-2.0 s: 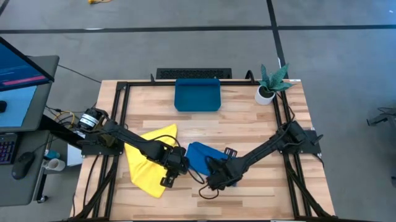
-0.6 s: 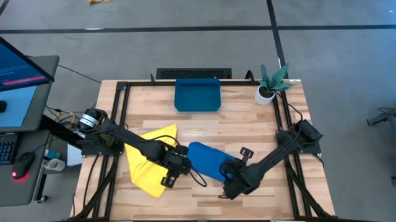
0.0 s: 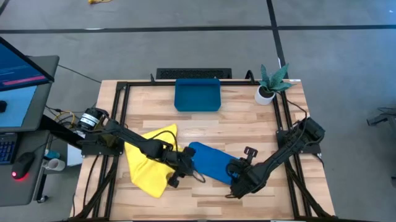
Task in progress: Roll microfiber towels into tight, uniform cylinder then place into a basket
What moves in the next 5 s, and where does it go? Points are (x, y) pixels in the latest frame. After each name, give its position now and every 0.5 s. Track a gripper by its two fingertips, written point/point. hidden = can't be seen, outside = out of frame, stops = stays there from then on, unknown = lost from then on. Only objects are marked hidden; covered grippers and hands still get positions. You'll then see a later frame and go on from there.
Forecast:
blue microfiber towel: (214, 164) (214, 164) (214, 164) (215, 160) (215, 156) (215, 152) (215, 151) (215, 151) (213, 149) (208, 153) (208, 153)
robot's left gripper: (195, 173)/(194, 174) (198, 163)/(198, 164) (201, 164)/(201, 164) (201, 158)/(201, 158) (204, 137)/(204, 137) (209, 157)/(209, 157) (218, 164)/(218, 164) (217, 165)/(217, 165) (208, 165)/(208, 165) (192, 174)/(192, 174) (178, 184)/(178, 184)
robot's right gripper: (238, 161)/(238, 161) (233, 164)/(233, 164) (230, 164)/(231, 164) (231, 164)/(231, 164) (233, 165)/(234, 164) (229, 166)/(230, 166) (238, 145)/(238, 144) (233, 130)/(233, 129) (232, 130)/(232, 130) (231, 130)/(232, 130) (221, 141)/(222, 140)

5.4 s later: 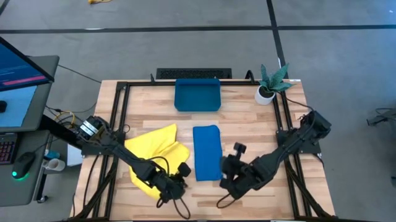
blue microfiber towel: (208, 153) (208, 153) (208, 153) (208, 153) (208, 153) (208, 152) (210, 154) (211, 164) (211, 170) (213, 169) (215, 167)
robot's left gripper: (189, 186)/(189, 186) (193, 185)/(191, 187) (198, 175)/(195, 181) (199, 176)/(196, 181) (201, 175)/(198, 180) (199, 178)/(199, 178) (199, 177)/(199, 177) (196, 183)/(196, 183) (195, 184)/(195, 184) (199, 163)/(199, 163) (203, 156)/(203, 156)
robot's right gripper: (220, 161)/(221, 158) (223, 179)/(222, 172) (219, 183)/(218, 176) (217, 184)/(216, 176) (218, 184)/(216, 177) (219, 176)/(219, 173) (220, 179)/(220, 179) (217, 191)/(217, 191) (216, 198)/(216, 198) (223, 175)/(223, 175) (227, 169)/(227, 168)

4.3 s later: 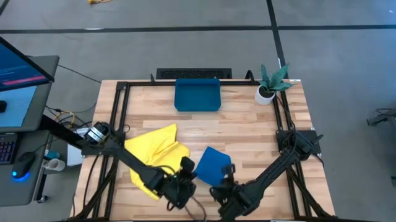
blue microfiber towel: (212, 170) (214, 168) (216, 165) (217, 166) (218, 167) stops
robot's left gripper: (197, 172)/(197, 172) (202, 159)/(202, 159) (204, 155)/(204, 155) (204, 155)/(204, 155) (201, 152)/(200, 156) (196, 159)/(194, 163) (192, 162)/(190, 166) (192, 168)/(190, 172) (202, 165)/(200, 170) (204, 164)/(203, 168) (206, 166)/(204, 171)
robot's right gripper: (222, 181)/(222, 181) (226, 171)/(226, 171) (228, 169)/(228, 169) (228, 169)/(228, 168) (230, 170)/(230, 170) (230, 172)/(230, 169) (234, 170)/(235, 163) (229, 169)/(230, 162) (218, 166)/(219, 160) (215, 160)/(216, 156) (218, 158)/(218, 156)

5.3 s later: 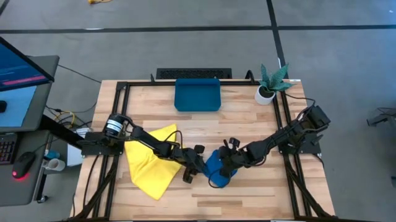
blue microfiber towel: (220, 168) (219, 168) (219, 167) (219, 167) (219, 167) (219, 166) (218, 166) (218, 159) stops
robot's left gripper: (208, 168)/(206, 172) (207, 167)/(206, 172) (207, 166)/(206, 171) (205, 163)/(205, 167) (204, 164)/(203, 168) (210, 160)/(209, 164) (215, 154)/(214, 159) (211, 145)/(212, 149) (207, 149)/(207, 154) (202, 160)/(202, 165) (206, 162)/(205, 166)
robot's right gripper: (219, 157)/(219, 156) (223, 158)/(223, 157) (222, 154)/(222, 153) (214, 163)/(214, 162) (215, 161)/(215, 161) (221, 163)/(221, 163) (224, 165)/(224, 164) (226, 166)/(226, 165) (228, 172)/(228, 171) (221, 172)/(221, 172) (223, 174)/(223, 173)

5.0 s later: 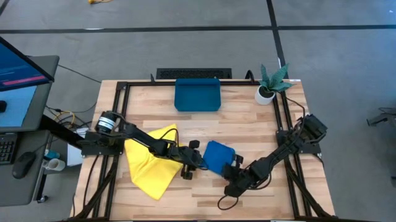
robot's left gripper: (206, 162)/(205, 166) (206, 161)/(206, 165) (203, 159)/(203, 164) (199, 163)/(199, 168) (199, 167)/(198, 172) (203, 169)/(201, 178) (209, 169)/(207, 177) (209, 165)/(207, 173) (207, 161)/(206, 168) (206, 164)/(206, 165) (206, 173)/(205, 173)
robot's right gripper: (223, 174)/(223, 173) (226, 175)/(227, 174) (227, 171)/(227, 170) (225, 170)/(225, 169) (229, 173)/(229, 172) (231, 172)/(232, 166) (228, 177)/(228, 169) (227, 175)/(228, 168) (227, 176)/(227, 169) (227, 174)/(228, 167) (227, 175)/(227, 175)

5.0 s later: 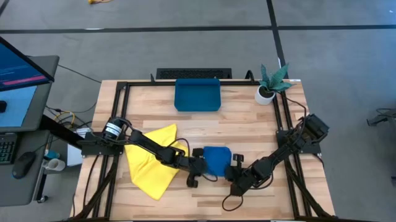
blue microfiber towel: (217, 161) (214, 167) (211, 173) (209, 174) (208, 173) (207, 173) (207, 173) (207, 173) (207, 172) (210, 167) (209, 166)
robot's left gripper: (206, 173)/(205, 173) (199, 189)/(198, 189) (198, 188)/(198, 188) (198, 187)/(197, 188) (196, 185)/(195, 189) (190, 185)/(189, 188) (199, 193)/(197, 197) (202, 190)/(200, 194) (204, 184)/(202, 188) (204, 173)/(203, 176) (200, 173)/(200, 176)
robot's right gripper: (227, 175)/(227, 175) (225, 197)/(225, 197) (223, 188)/(224, 187) (221, 184)/(222, 184) (221, 184)/(221, 184) (221, 183)/(221, 183) (221, 183)/(221, 183) (220, 183)/(221, 183) (221, 183)/(221, 183) stops

